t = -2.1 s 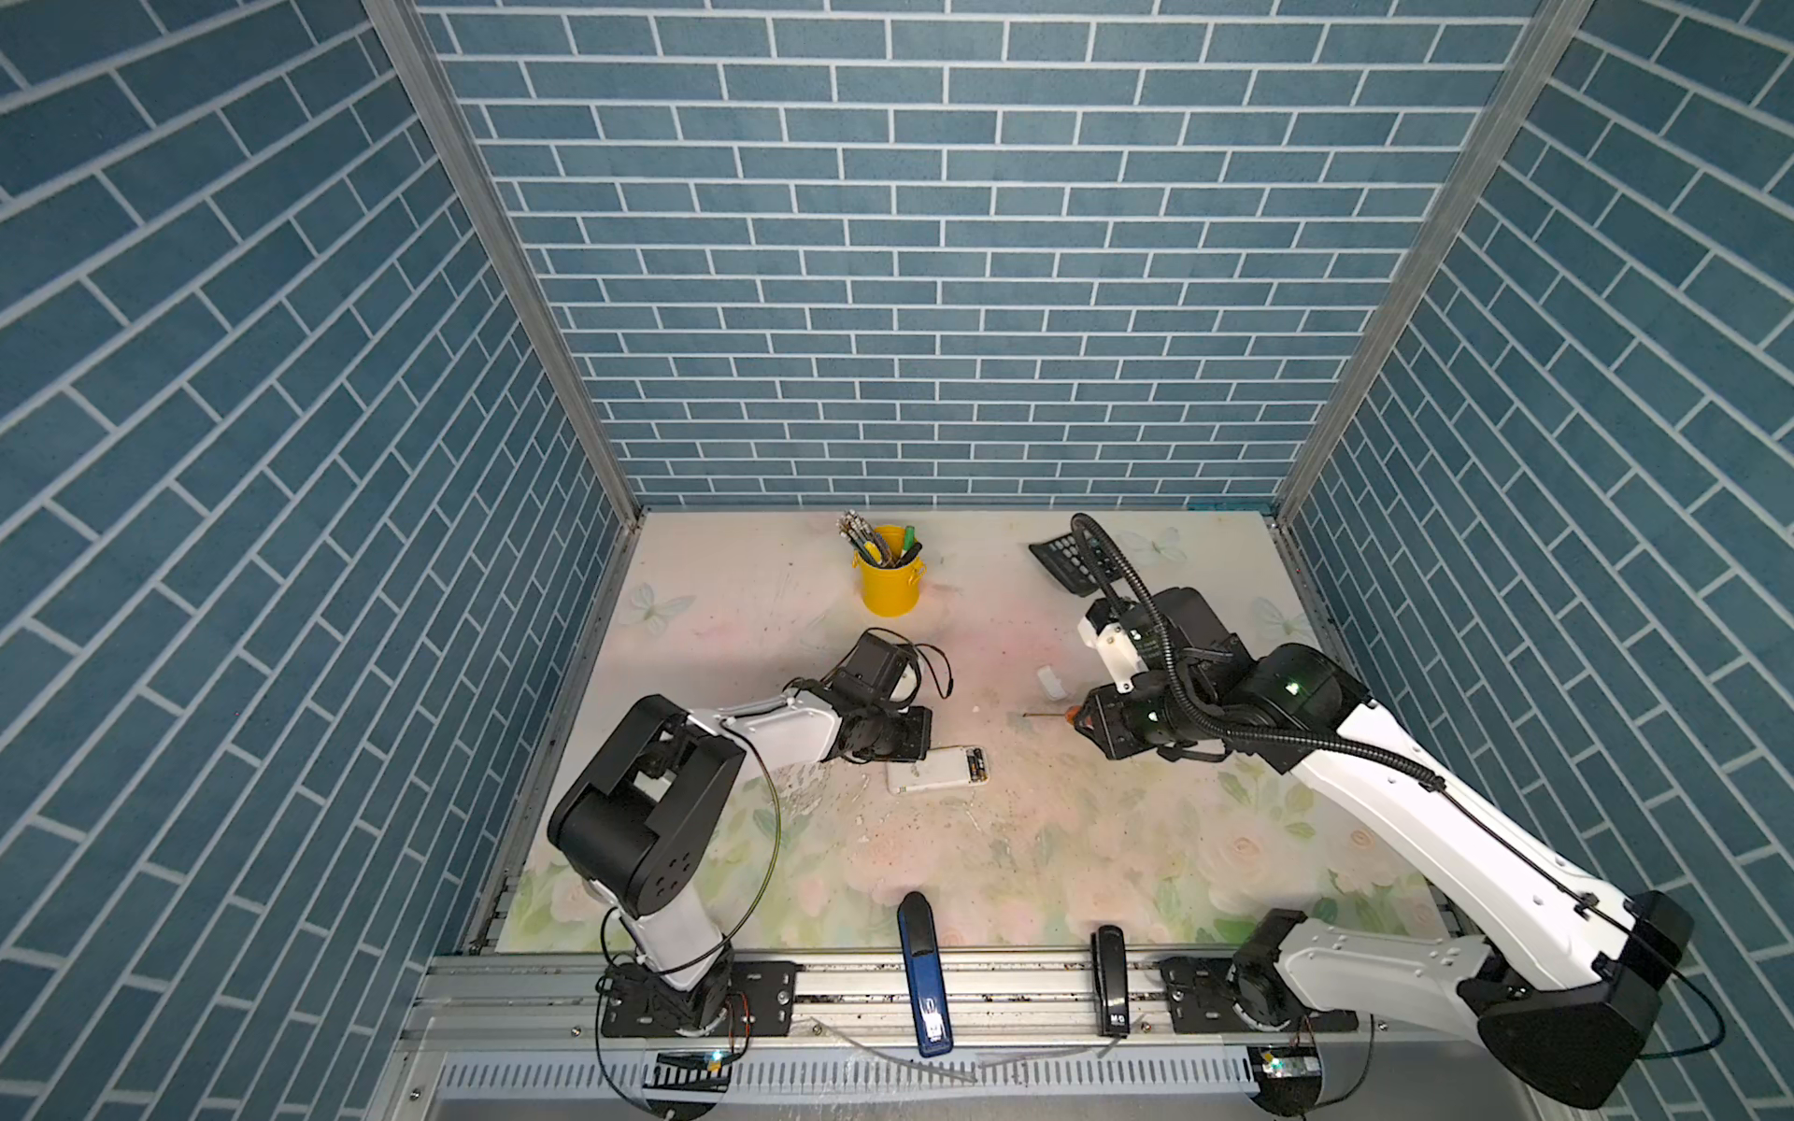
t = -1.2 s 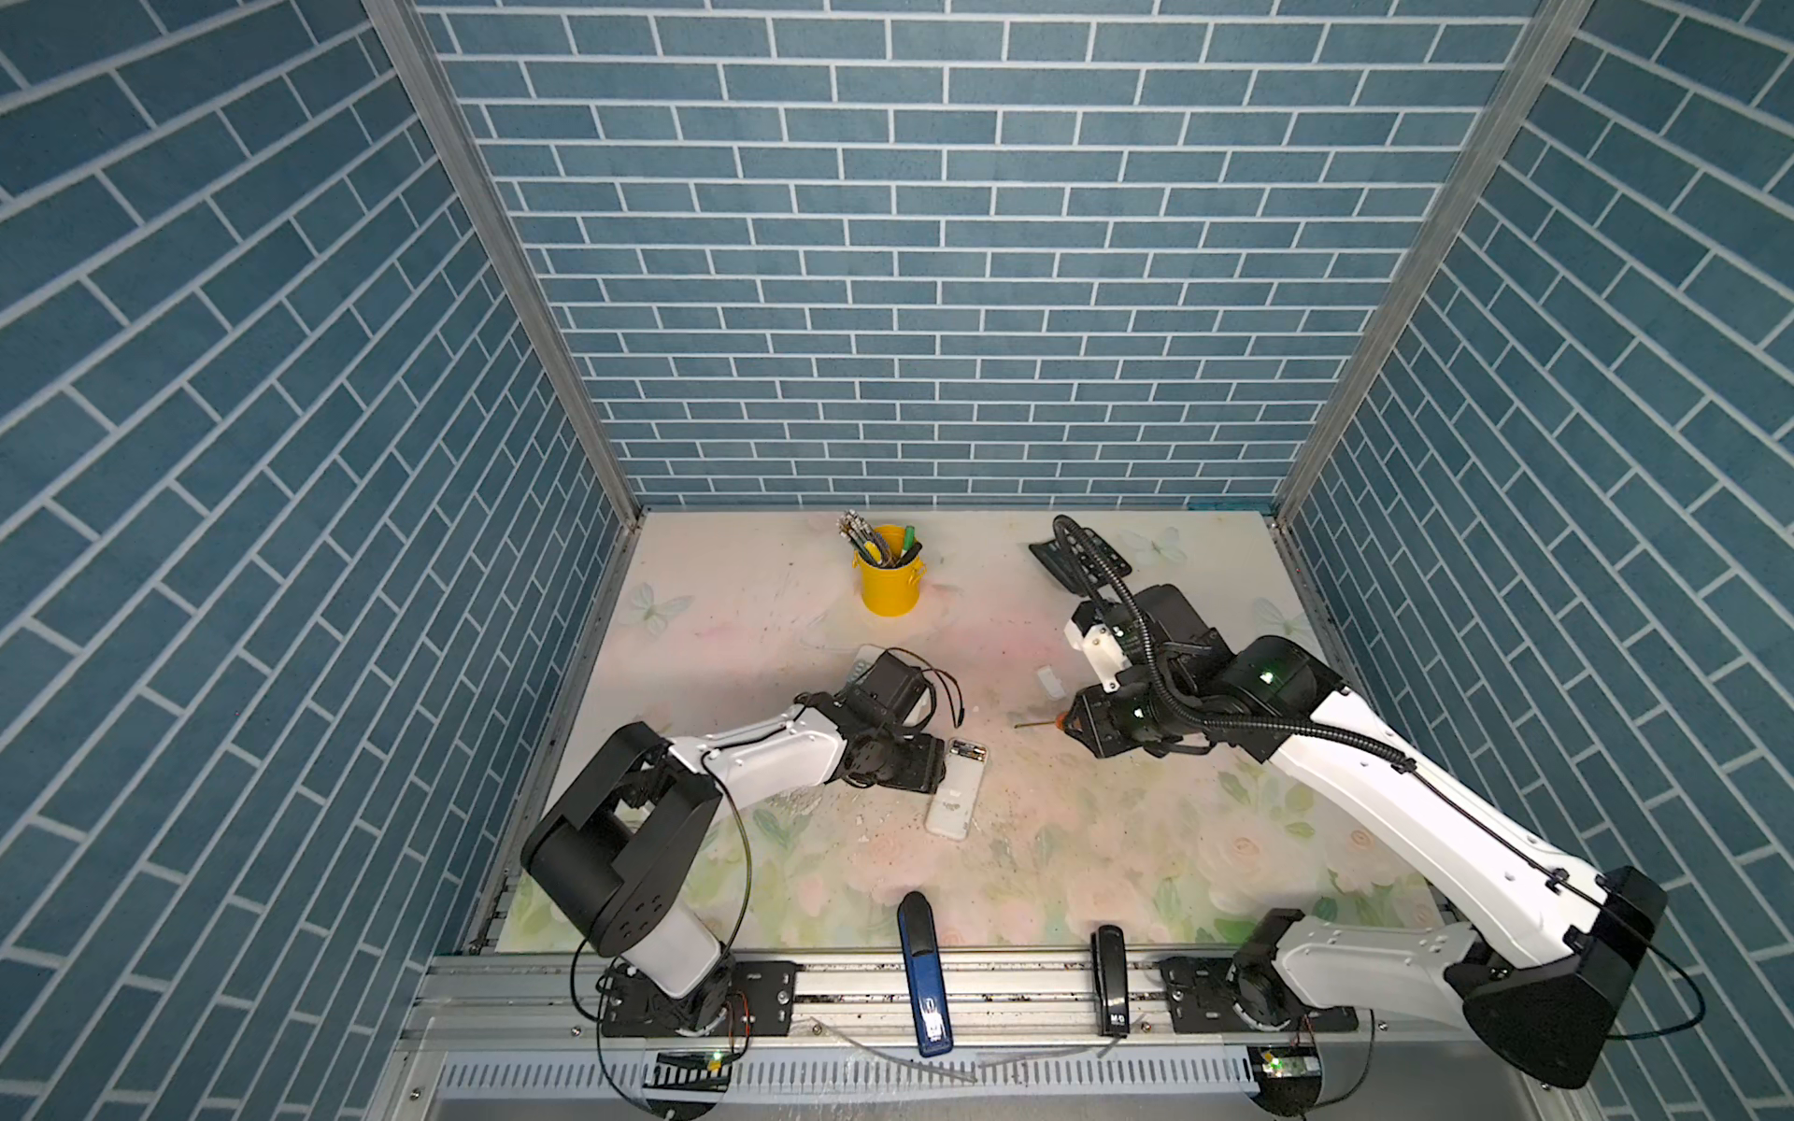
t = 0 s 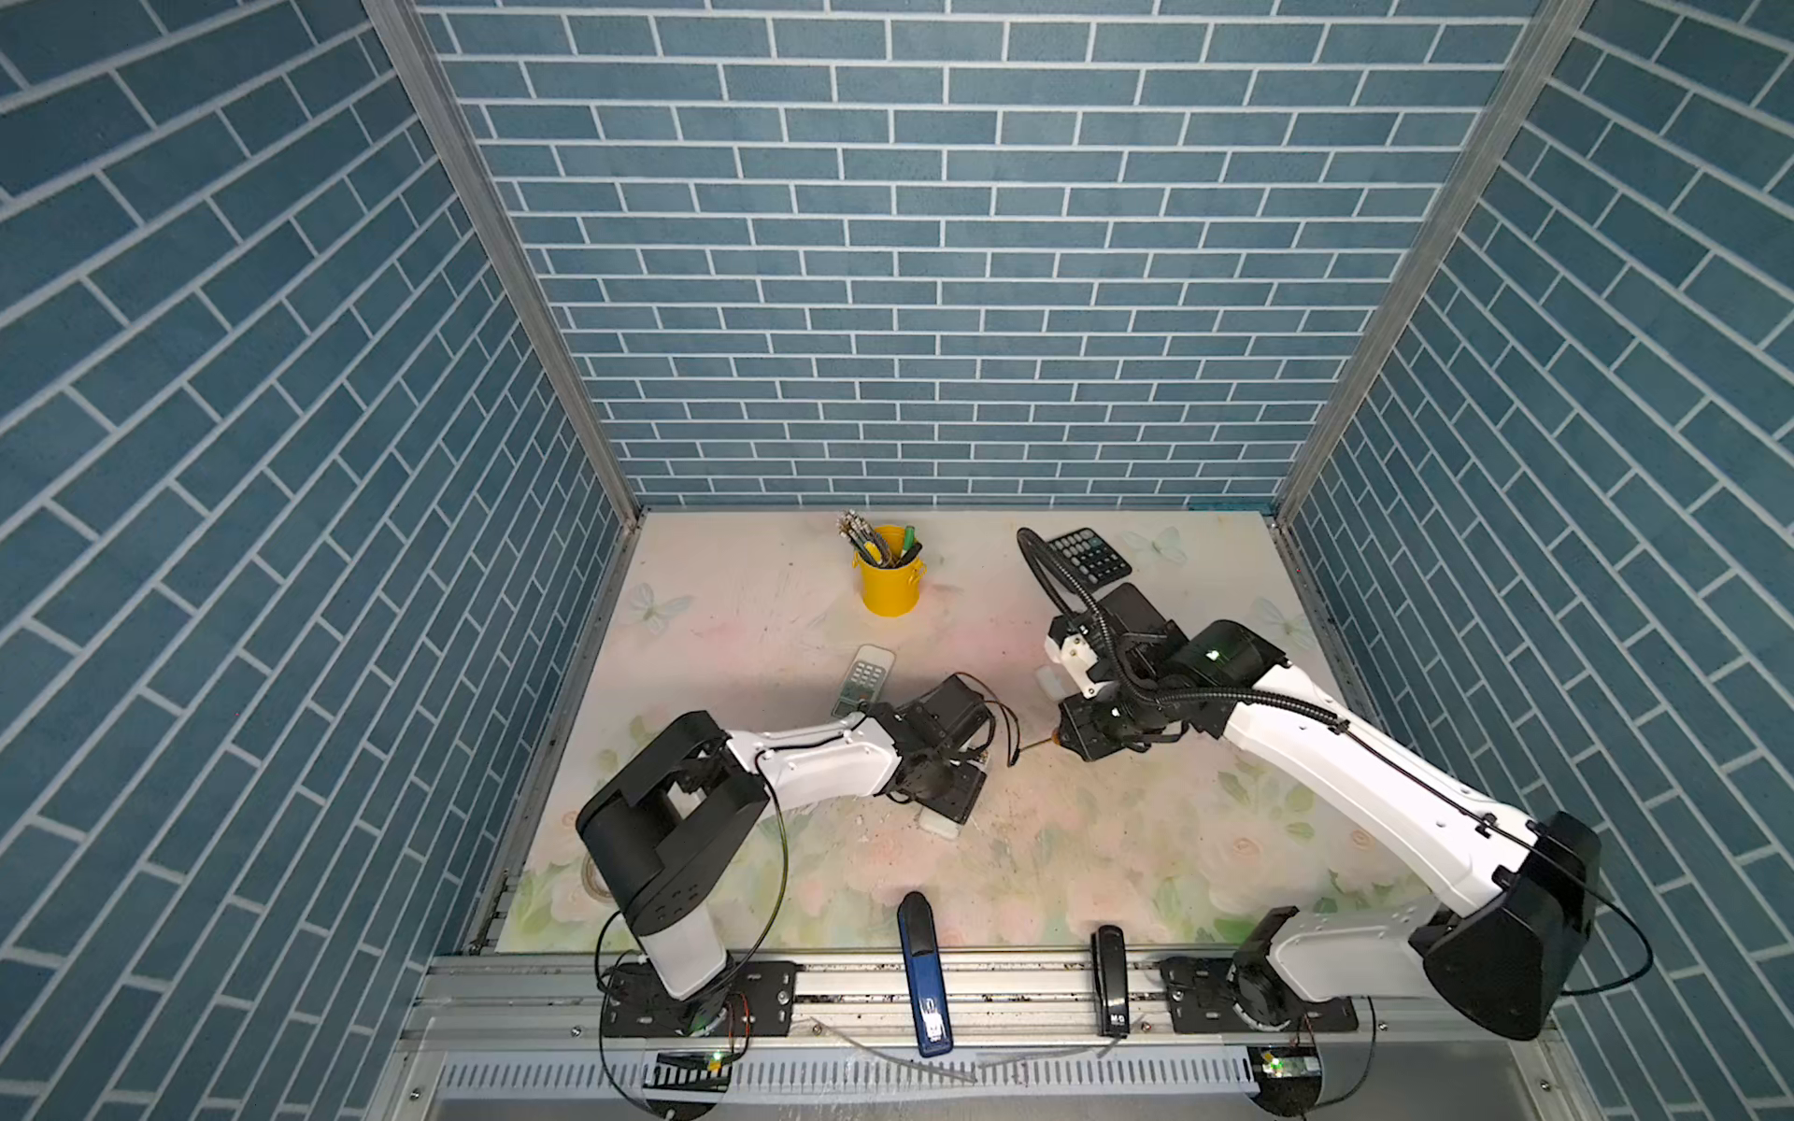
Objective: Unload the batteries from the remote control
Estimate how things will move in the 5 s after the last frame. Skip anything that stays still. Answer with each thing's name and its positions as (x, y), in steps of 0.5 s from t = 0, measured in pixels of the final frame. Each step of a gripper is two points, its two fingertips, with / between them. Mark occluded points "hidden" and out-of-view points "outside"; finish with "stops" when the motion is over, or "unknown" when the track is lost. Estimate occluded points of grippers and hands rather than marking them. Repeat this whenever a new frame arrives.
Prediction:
orange-handled screwdriver: (1074, 734) (1060, 731) (1051, 731) stops
robot's right gripper: (1062, 739)/(1077, 733) (1049, 738)/(1063, 732) (1041, 736)/(1056, 730) (1033, 740)/(1048, 735) stops

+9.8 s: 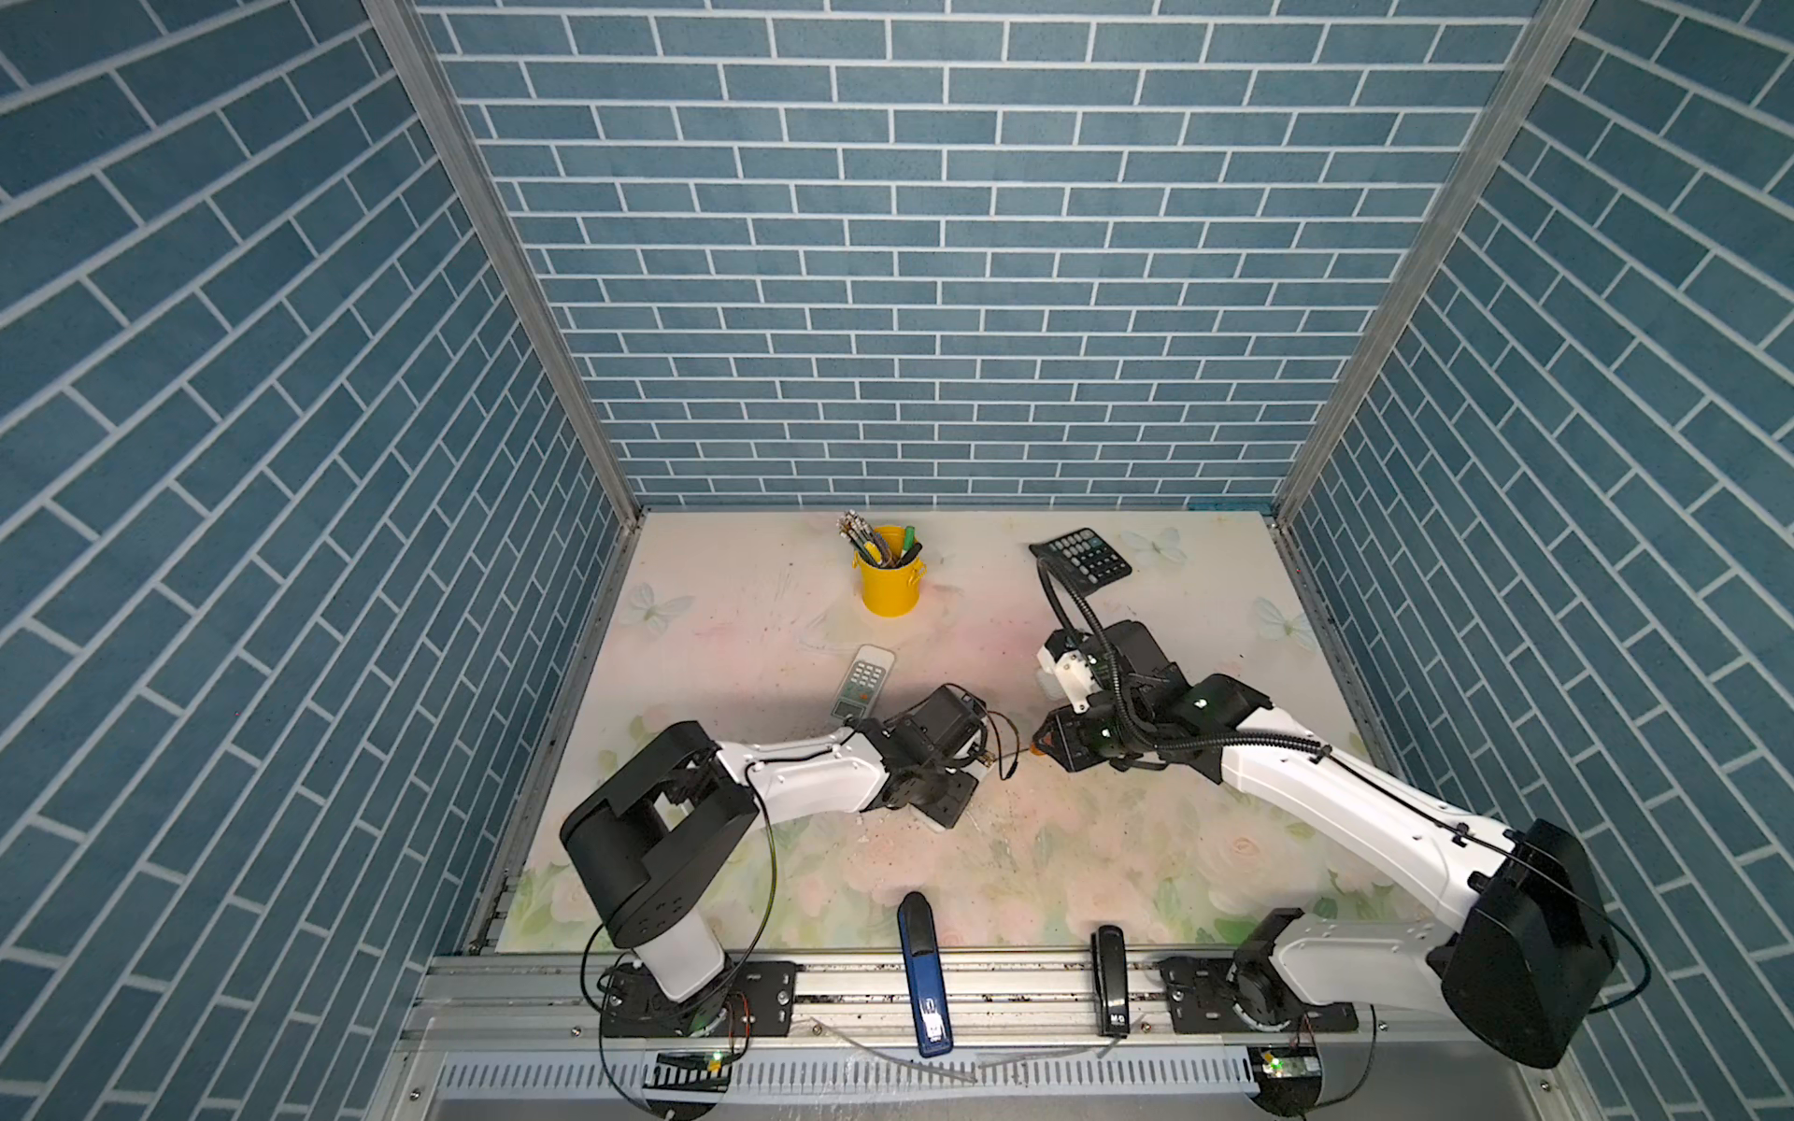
white remote control: (947, 788) (947, 788) (947, 788) (947, 788) (947, 788) (947, 788) (947, 788) (951, 785) (955, 782) (969, 771) (985, 759)
orange-handled screwdriver: (1046, 748) (1046, 745) (1048, 701) (1060, 726) (1056, 740) (1050, 743) (1048, 743) (1063, 729) (1081, 712) stops
robot's right gripper: (1036, 742)/(1050, 737) (1036, 738)/(1050, 734) (1035, 700)/(1049, 696) (1050, 724)/(1064, 720) (1044, 736)/(1058, 732) (1039, 740)/(1053, 736) (1036, 735)/(1050, 730) (1044, 691)/(1058, 688) (1069, 706)/(1084, 703) stops

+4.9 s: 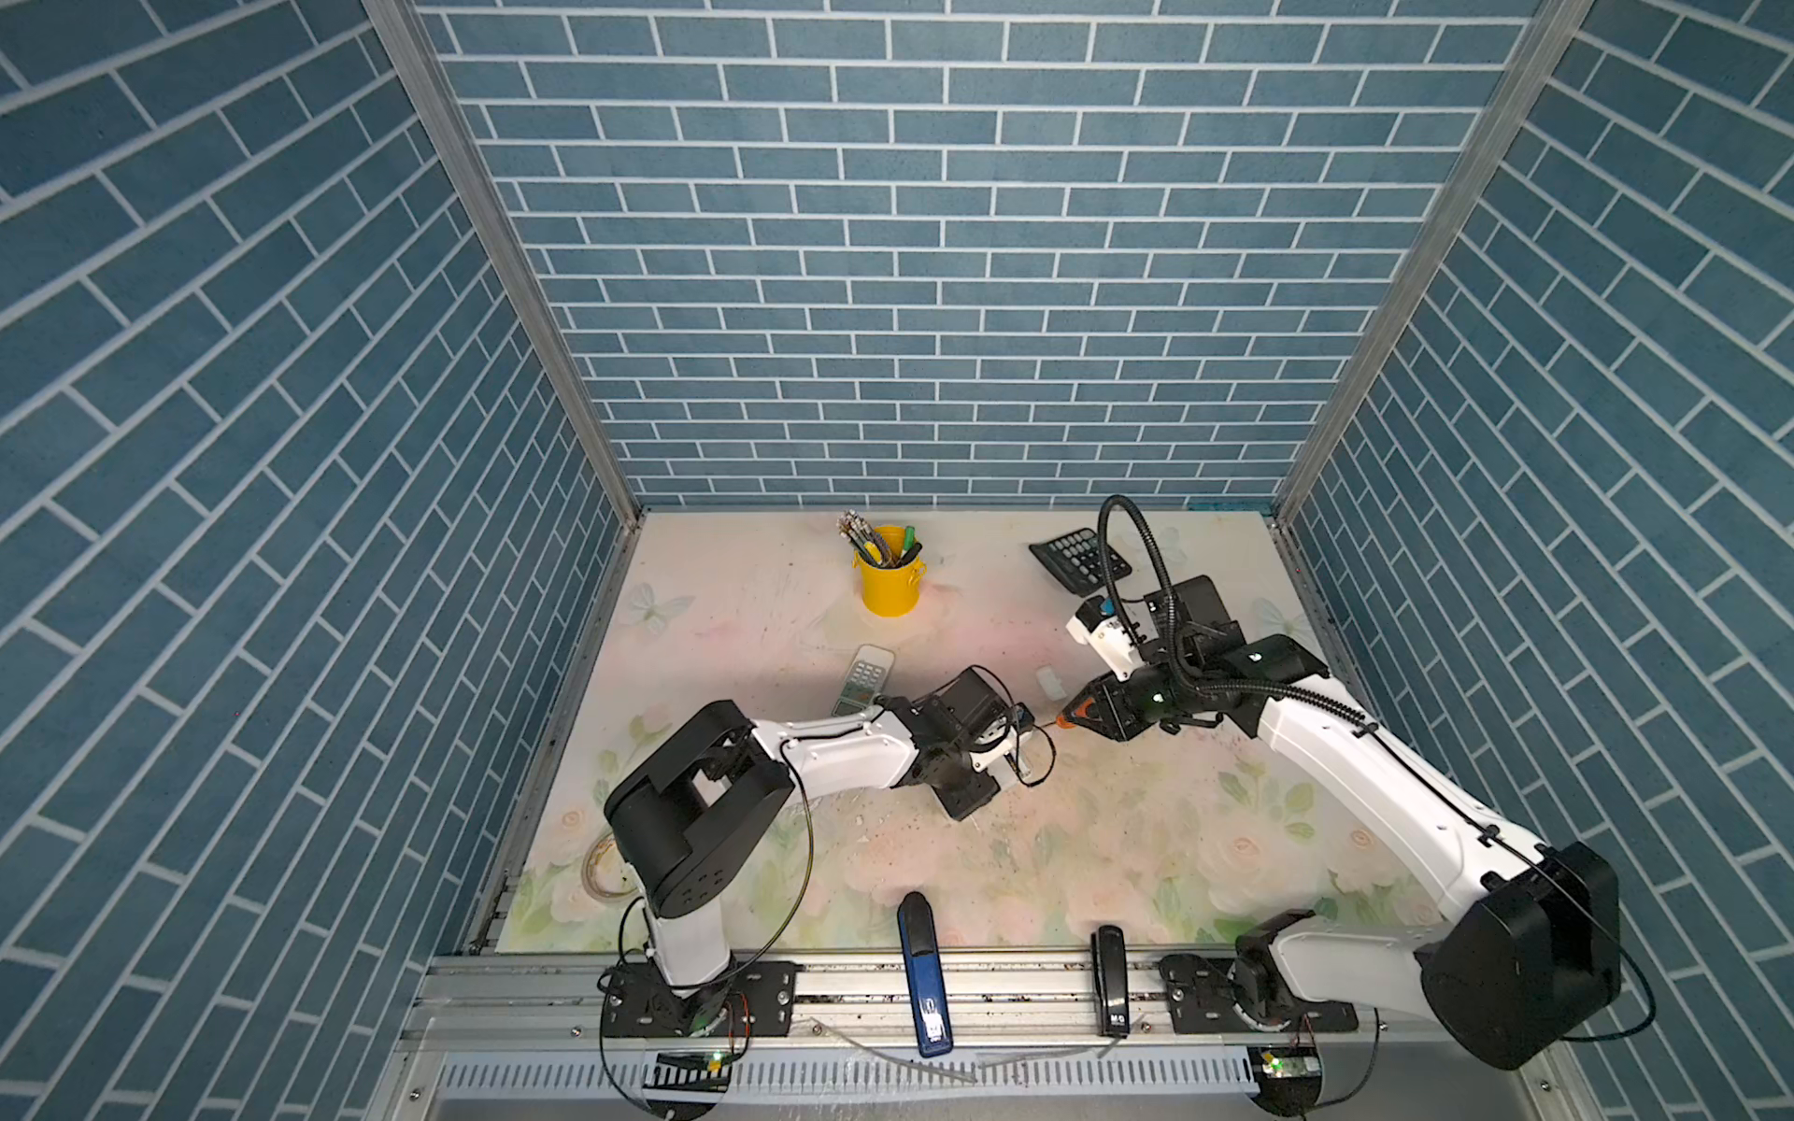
white remote control: (984, 759) (990, 757) (990, 754) (990, 754) (990, 754) (990, 754) (990, 751) (986, 746) (983, 732) stops
robot's left gripper: (967, 772)/(987, 802) (968, 772)/(988, 803) (969, 772)/(988, 803) (969, 772)/(988, 803) (969, 772)/(988, 803) (969, 772)/(988, 803) (968, 772)/(988, 802) (969, 768)/(988, 798) (971, 759)/(991, 787) (962, 741)/(986, 765) (963, 741)/(989, 763)
robot's right gripper: (1067, 715)/(1078, 708) (1077, 730)/(1088, 722) (1067, 735)/(1078, 726) (1066, 738)/(1077, 728) (1058, 743)/(1069, 731) (1058, 742)/(1068, 731) (1054, 750)/(1064, 738) (1053, 752)/(1063, 740) (1057, 748)/(1068, 736) (1073, 742)/(1084, 729) (1093, 724)/(1107, 713)

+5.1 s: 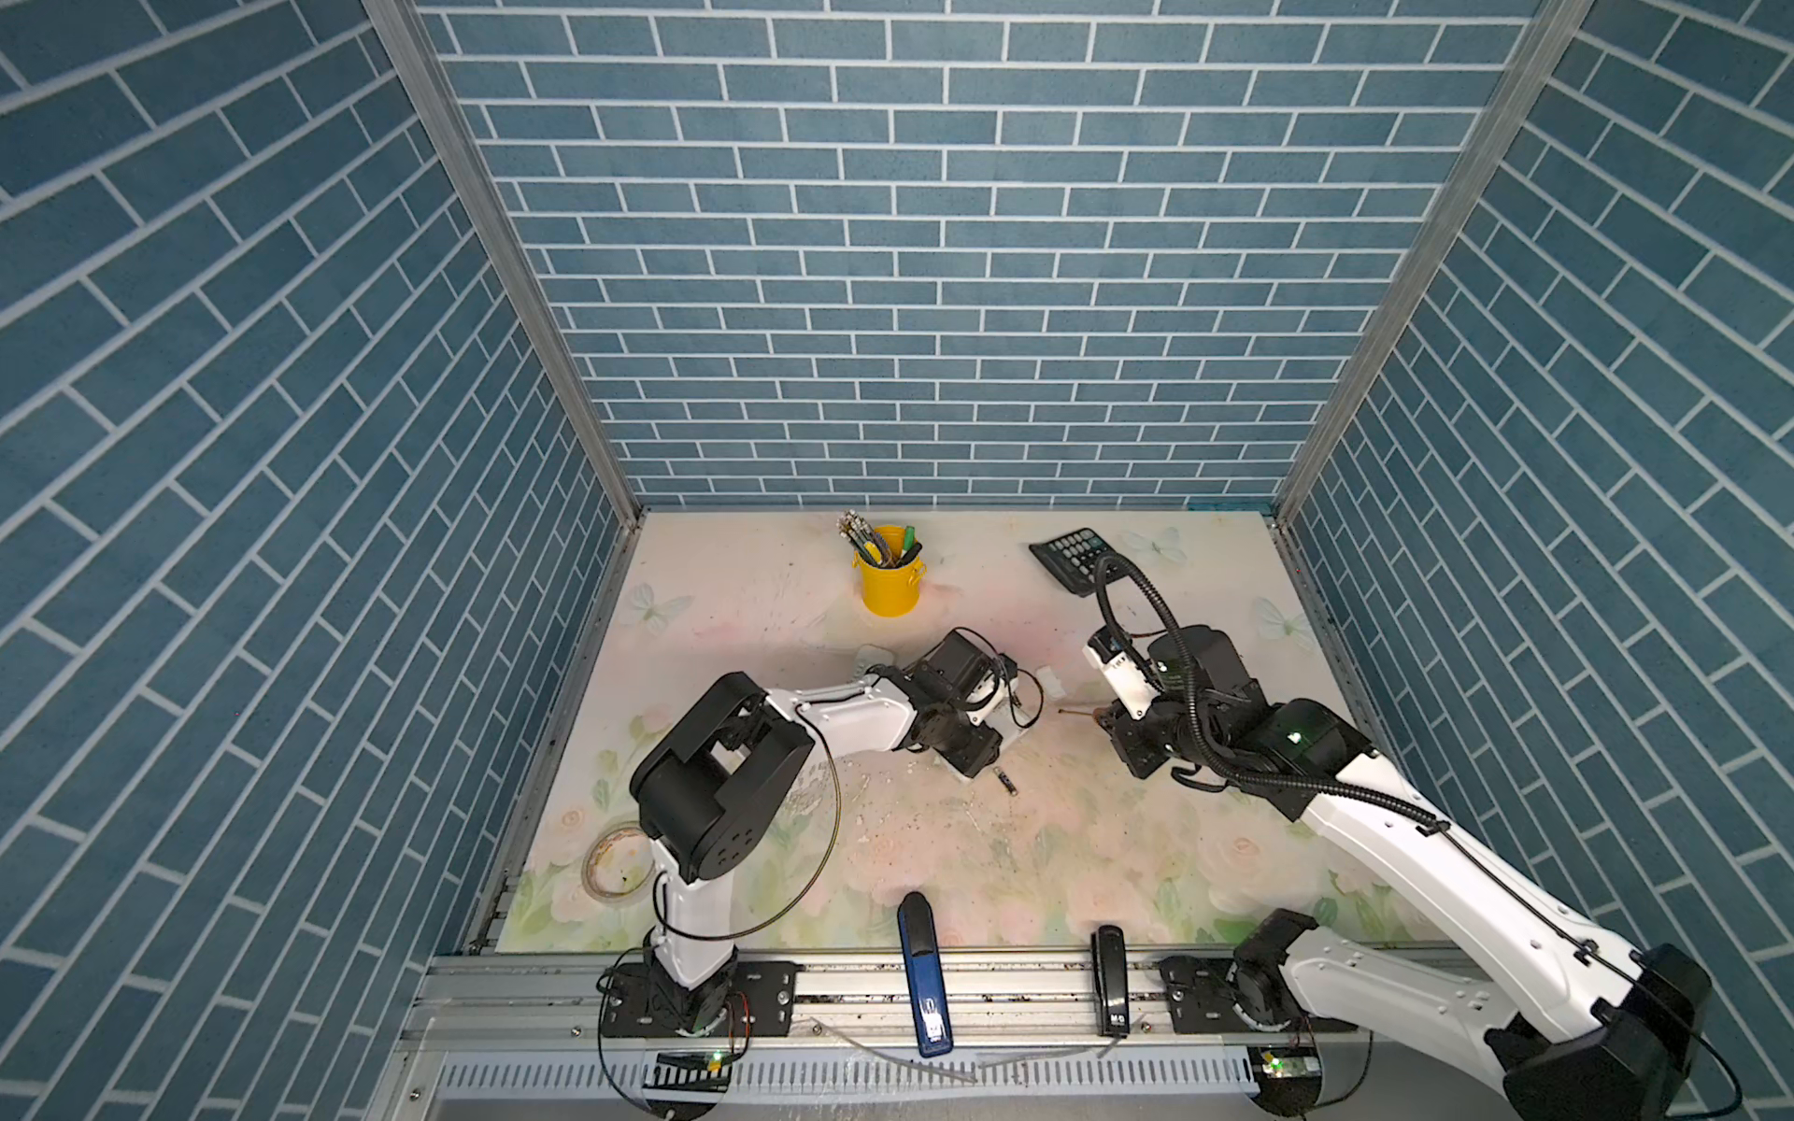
white remote control: (981, 720) (984, 717) (990, 717) (995, 726) (987, 729) (956, 740) (885, 683) (819, 657) (794, 663) (786, 670) (782, 685)
orange-handled screwdriver: (1113, 717) (1127, 709) (1132, 706) (1132, 706) (1138, 701) (1166, 706) (1155, 698) (1146, 699) (1144, 702) (1140, 714) (1138, 723)
robot's left gripper: (968, 736)/(994, 758) (973, 728)/(999, 749) (975, 726)/(1003, 749) (978, 721)/(1008, 748) (975, 725)/(1002, 748) (941, 729)/(971, 753) (865, 666)/(901, 678) (793, 651)/(831, 653) (771, 659)/(808, 658) (772, 663)/(809, 662) (766, 691)/(801, 690)
robot's right gripper: (1100, 719)/(1114, 708) (1117, 711)/(1132, 700) (1123, 708)/(1138, 698) (1123, 708)/(1138, 698) (1129, 703)/(1144, 693) (1156, 687)/(1174, 683) (1149, 676)/(1166, 675) (1132, 692)/(1148, 693) (1134, 701)/(1150, 704) (1135, 740)/(1161, 747) (1138, 732)/(1170, 741)

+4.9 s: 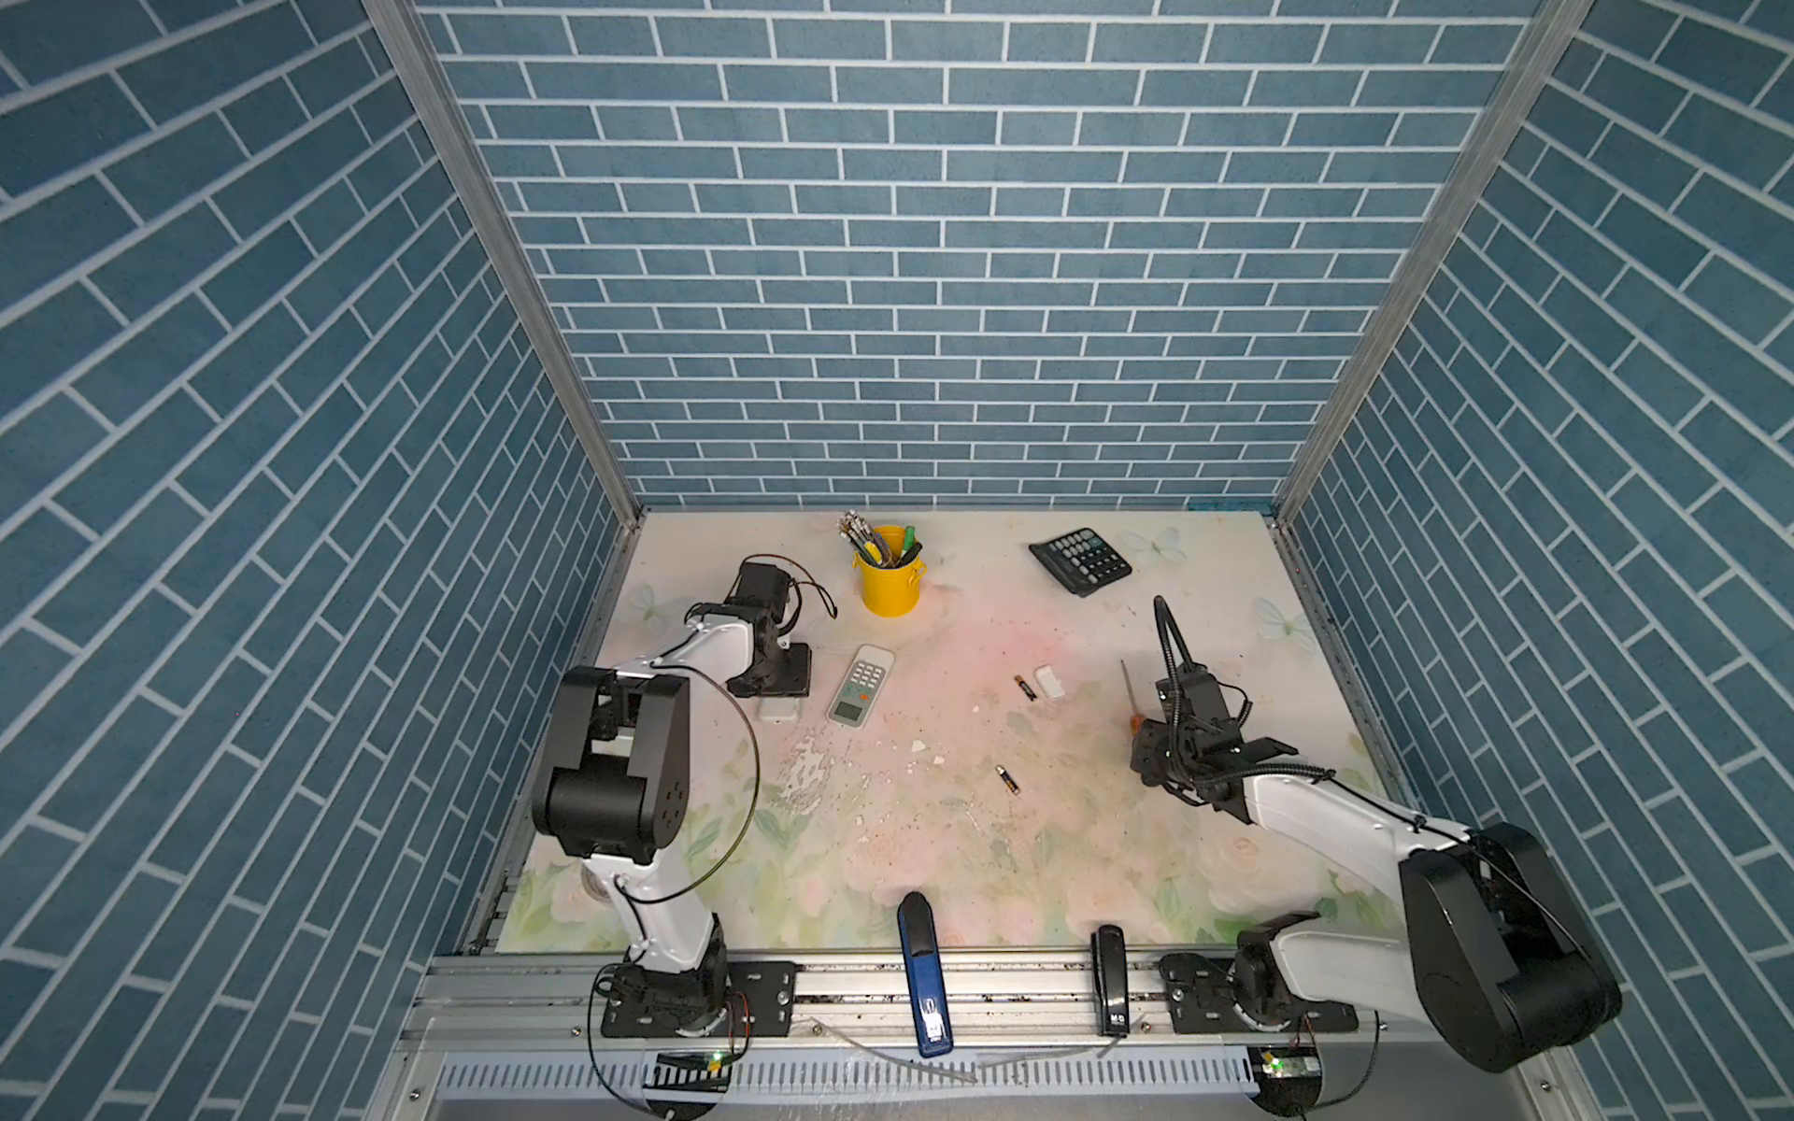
grey remote with display: (863, 684) (863, 684) (863, 684) (861, 687) (861, 687) (861, 687) (861, 687) (866, 690) (881, 690) (905, 685) (939, 703)
robot's left gripper: (768, 684)/(803, 684) (764, 689)/(807, 687) (790, 672)/(839, 671) (842, 685)/(888, 692) (839, 686)/(884, 694) (847, 674)/(886, 681) (850, 674)/(884, 681) (854, 680)/(888, 686) (875, 673)/(910, 673) (899, 663)/(932, 667) (949, 670)/(979, 689)
robot's right gripper: (1136, 742)/(1167, 751) (1155, 699)/(1189, 709) (1158, 687)/(1193, 695) (1155, 683)/(1191, 691) (1153, 683)/(1188, 691) (1153, 682)/(1189, 690) (1153, 682)/(1189, 689) (1147, 681)/(1182, 688) (1108, 682)/(1131, 686) (1062, 643)/(1081, 646) (1036, 620)/(1052, 625)

